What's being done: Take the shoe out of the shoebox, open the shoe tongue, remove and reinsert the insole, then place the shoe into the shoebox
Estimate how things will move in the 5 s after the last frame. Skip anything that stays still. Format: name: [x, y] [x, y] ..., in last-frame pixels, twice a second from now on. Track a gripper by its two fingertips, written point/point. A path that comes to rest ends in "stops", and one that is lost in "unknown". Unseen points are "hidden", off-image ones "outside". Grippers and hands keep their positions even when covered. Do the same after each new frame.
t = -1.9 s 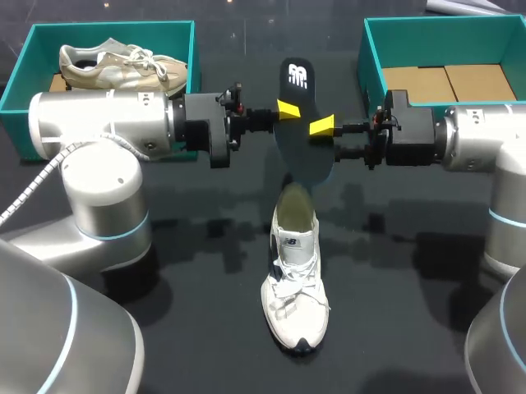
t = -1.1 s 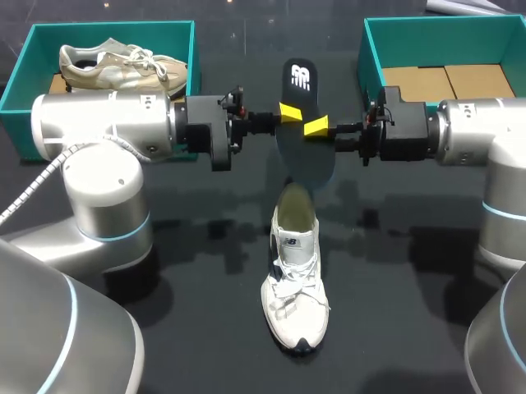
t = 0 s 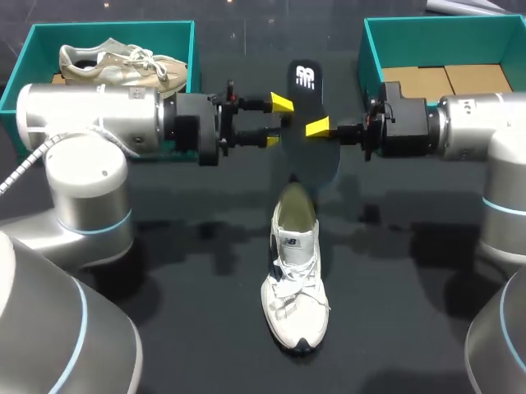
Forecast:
black insole: [310, 130] [315, 125] [321, 120] [322, 117] [319, 116] [317, 113] [315, 119] [308, 125] [302, 128] [299, 129] [297, 128]
robot's left gripper: [292, 111]/[288, 131] [271, 93]/[260, 139] [261, 92]/[246, 141] [256, 92]/[231, 137] [243, 109]/[218, 154] [239, 128]/[210, 171] [233, 144]/[211, 187] [246, 183]/[230, 228] [234, 176]/[225, 218] stops
robot's right gripper: [305, 132]/[305, 134] [310, 129]/[310, 131] [319, 127]/[319, 128] [316, 124]/[317, 125] [315, 128]/[316, 129] [315, 129]/[315, 130] [313, 138]/[313, 137] [308, 145]/[309, 144] [299, 150]/[300, 149] [297, 150]/[297, 149] [297, 146]/[298, 146]

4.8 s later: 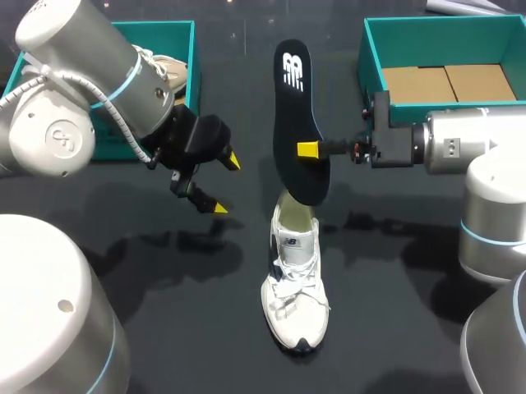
black insole: [299, 129] [294, 126] [289, 130] [287, 132] [286, 137] [284, 141] [285, 144] [286, 146] [288, 148] [288, 151] [288, 154]
robot's left gripper: [233, 172]/[223, 211] [242, 189]/[232, 230] [246, 196]/[236, 236] [247, 196]/[239, 235] [253, 198]/[244, 236] [254, 196]/[246, 233] [258, 200]/[250, 236] [264, 202]/[255, 237] stops
robot's right gripper: [297, 150]/[297, 149] [292, 150]/[293, 149] [287, 153]/[287, 152] [286, 159]/[286, 158] [282, 161]/[282, 160] [281, 165]/[280, 164] [280, 167]/[280, 165] [283, 170]/[283, 169] stops

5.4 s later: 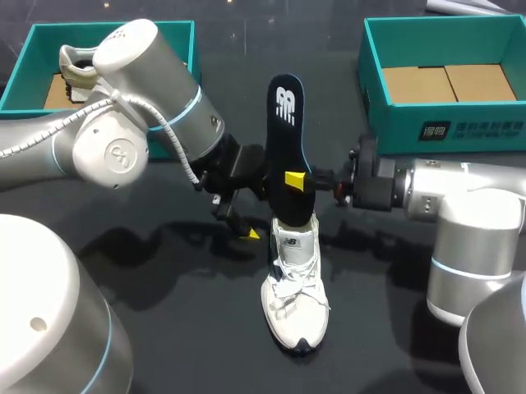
black insole: [288, 156] [288, 160] [289, 164] [291, 172] [290, 182] [289, 190] [289, 198] [288, 201] [289, 200] stops
robot's right gripper: [285, 178]/[285, 177] [285, 182]/[285, 180] [285, 185]/[286, 184] [287, 194]/[288, 193] [286, 204]/[286, 203] [286, 217]/[287, 216] [286, 225]/[287, 224] [285, 226]/[285, 225] [284, 225]/[285, 223] [285, 223]/[286, 220] [286, 217]/[287, 213]

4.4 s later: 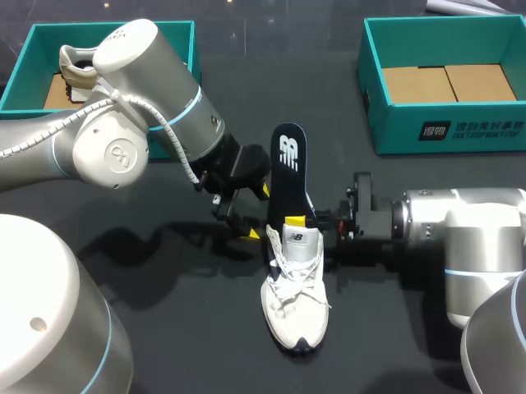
black insole: [290, 199] [291, 199] [292, 199] [293, 199] [293, 200] [293, 217] [293, 226] [292, 225] [292, 224] [294, 227] [294, 233]
robot's right gripper: [285, 223]/[285, 221] [286, 218]/[287, 214] [285, 208]/[286, 204] [284, 199]/[284, 196] [285, 200]/[285, 199] [285, 217]/[285, 216] [284, 229]/[284, 228] [284, 225]/[285, 222] [281, 212]/[282, 208] [282, 202]/[282, 201] [282, 224]/[282, 223]

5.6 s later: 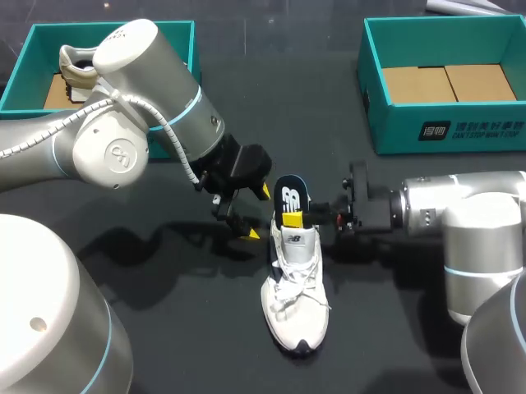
black insole: [294, 241] [294, 241] [294, 256] [294, 256] [294, 257] [295, 265] [297, 260] stops
robot's left gripper: [264, 202]/[255, 237] [264, 202]/[255, 237] [264, 202]/[255, 237] [264, 202]/[255, 237] [264, 202]/[255, 237] [264, 202]/[255, 237] [264, 202]/[255, 237] [264, 202]/[255, 237] [266, 203]/[256, 238] [264, 201]/[252, 237] [250, 193]/[234, 230]
robot's right gripper: [282, 221]/[284, 216] [284, 202]/[284, 201] [282, 221]/[283, 220] [282, 217]/[284, 212] [284, 202]/[285, 201] [285, 221]/[286, 221] [284, 213]/[288, 206] [284, 209]/[284, 208] [285, 217]/[286, 216] [288, 214]/[292, 209] [304, 209]/[309, 204]

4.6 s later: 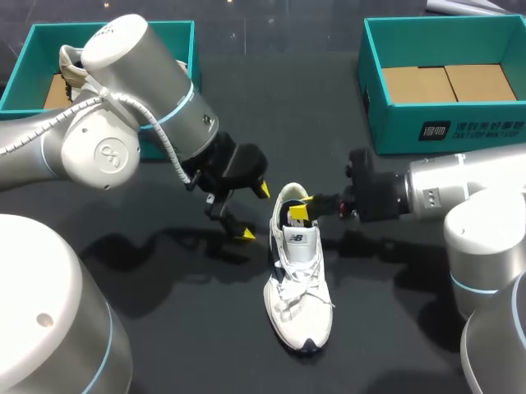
robot's left gripper: [263, 201]/[251, 237] [244, 190]/[227, 227] [217, 173]/[197, 208] [189, 152]/[168, 187] [171, 137]/[147, 171] [158, 126]/[133, 160] [148, 123]/[123, 157] [141, 118]/[115, 153] [130, 110]/[104, 146] stops
robot's right gripper: [289, 214]/[294, 209] [310, 207]/[315, 203] [335, 197]/[340, 195] [357, 184]/[364, 183] [372, 174]/[381, 175] [363, 175]/[363, 175] [343, 179]/[343, 179] [330, 189]/[330, 189] [320, 196]/[320, 196] [310, 205]/[310, 205] [300, 206]/[300, 206]

